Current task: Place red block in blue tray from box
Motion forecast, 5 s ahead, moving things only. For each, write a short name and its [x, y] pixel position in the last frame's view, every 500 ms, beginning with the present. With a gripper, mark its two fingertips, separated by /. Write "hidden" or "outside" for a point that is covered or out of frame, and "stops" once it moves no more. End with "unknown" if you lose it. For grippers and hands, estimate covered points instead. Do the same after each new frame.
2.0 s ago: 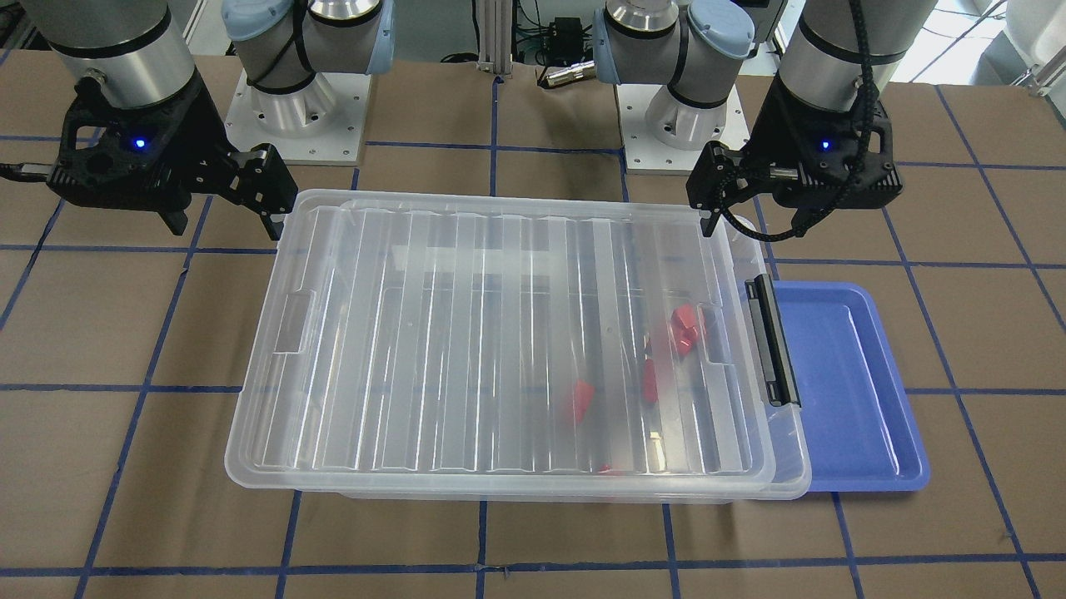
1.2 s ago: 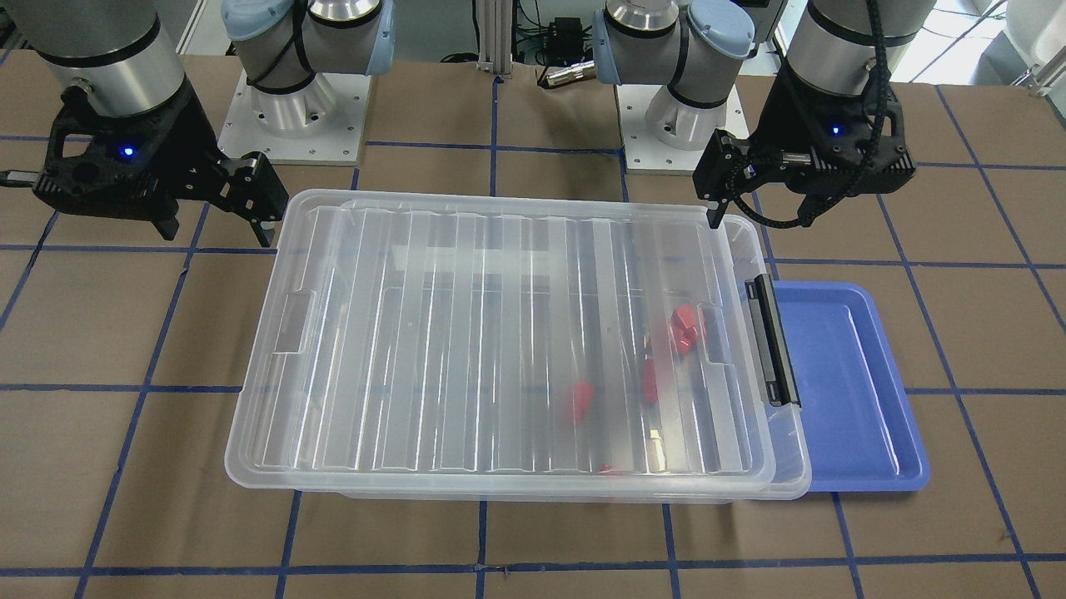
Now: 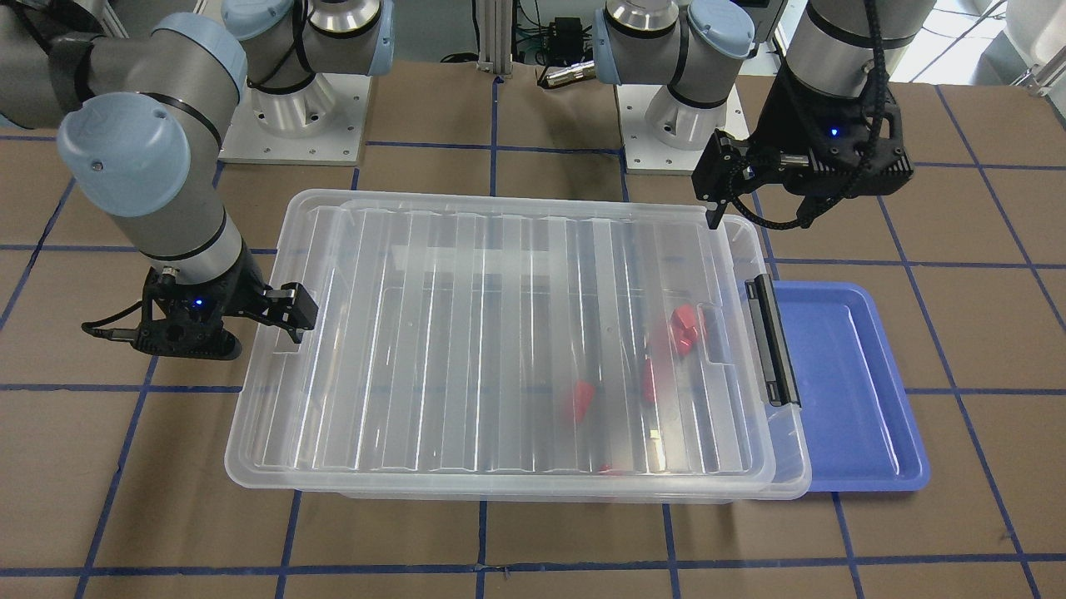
clear plastic box lid: [505, 341] [490, 340] [455, 338] [416, 335] [377, 333] [362, 332] [348, 331] stops
robot's left gripper: [795, 226]/[714, 227] [792, 230]/[711, 231] [797, 231]/[715, 232] [762, 251]/[687, 250] [748, 280]/[677, 277] [738, 318]/[671, 314] [720, 347]/[656, 341] [708, 369]/[647, 366] [692, 383]/[635, 383] [666, 385]/[632, 387] [661, 393]/[641, 394]
robot's right gripper: [295, 334]/[221, 329] [270, 336]/[193, 330] [224, 328]/[140, 321] [190, 323]/[103, 313] [154, 319]/[65, 305] [139, 317]/[50, 301] [121, 315]/[31, 297] [149, 326]/[56, 312] [236, 264]/[144, 265] [266, 210]/[177, 213] [271, 201]/[184, 204]

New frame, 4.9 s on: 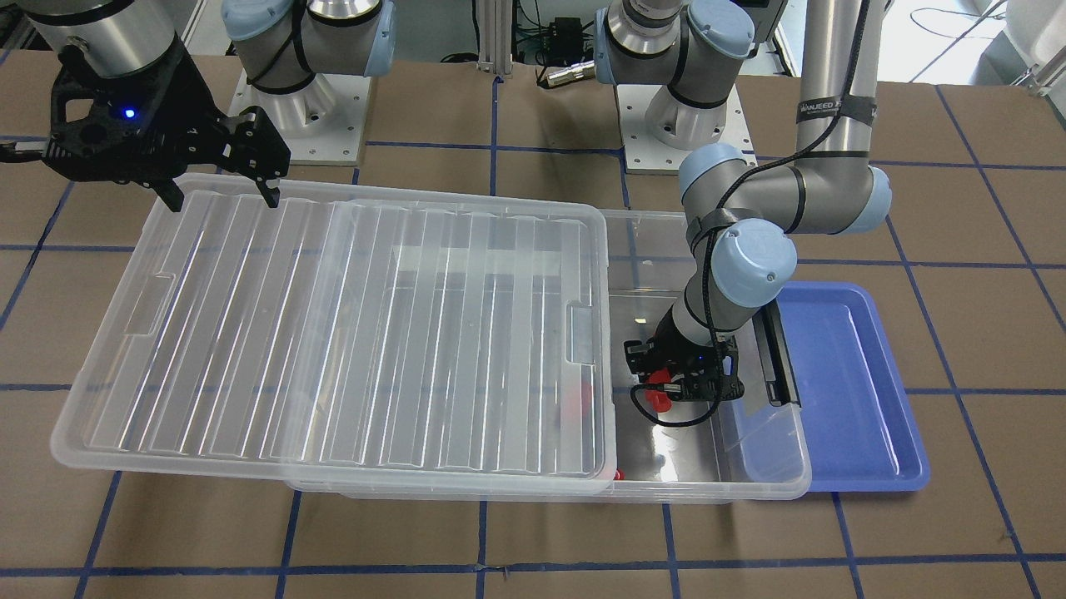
red block: [658, 389] [719, 375] [780, 361] [835, 350] [842, 368] [831, 372] [819, 375] stops
robot's left gripper: [659, 393]/[639, 393] [687, 377]/[664, 379] [749, 340]/[723, 340] [838, 343]/[815, 340] [841, 369]/[821, 366] [841, 377]/[816, 375] [901, 330]/[841, 330] [820, 268]/[745, 272] [766, 229]/[690, 232] [784, 206]/[705, 210] [795, 199]/[713, 200]
robot's right gripper: [271, 201]/[184, 204] [270, 200]/[182, 203] [270, 201]/[183, 204] [268, 200]/[180, 203] [268, 200]/[179, 203] [255, 204]/[166, 206] [141, 216]/[55, 211] [55, 240]/outside [84, 278]/[4, 275] [105, 290]/[30, 288] [131, 293]/[56, 293]

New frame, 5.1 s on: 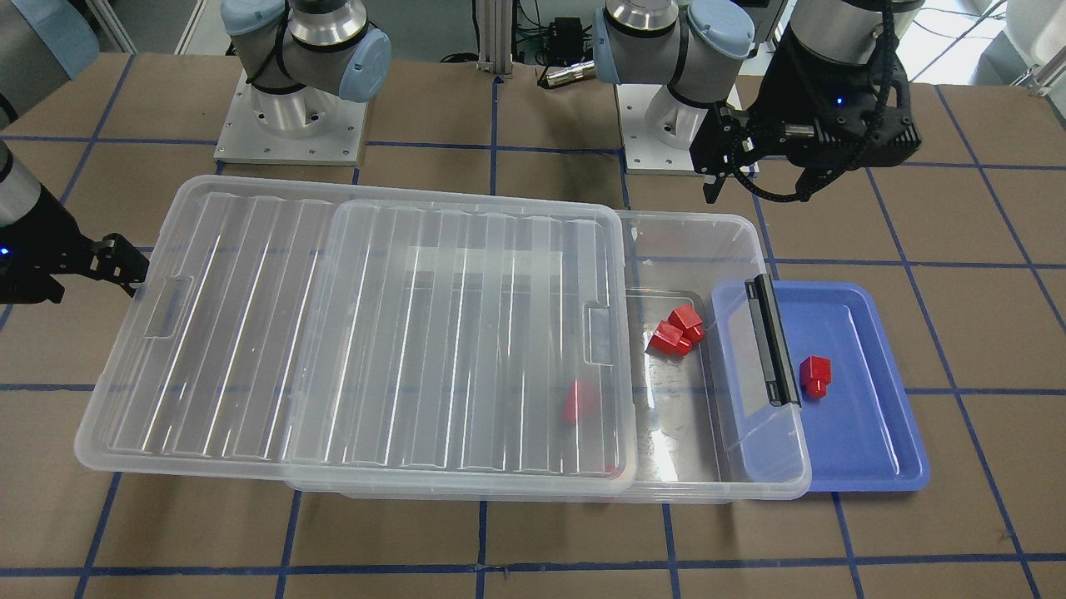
clear plastic box lid: [366, 333] [415, 336] [480, 339] [526, 341] stops
robot's right gripper: [137, 294]/[62, 295] [180, 301]/[105, 307] [240, 302]/[167, 310] [281, 302]/[208, 311] [273, 306]/[198, 314] [235, 284]/[149, 291] [273, 223]/[181, 230] [285, 217]/[195, 224] stops

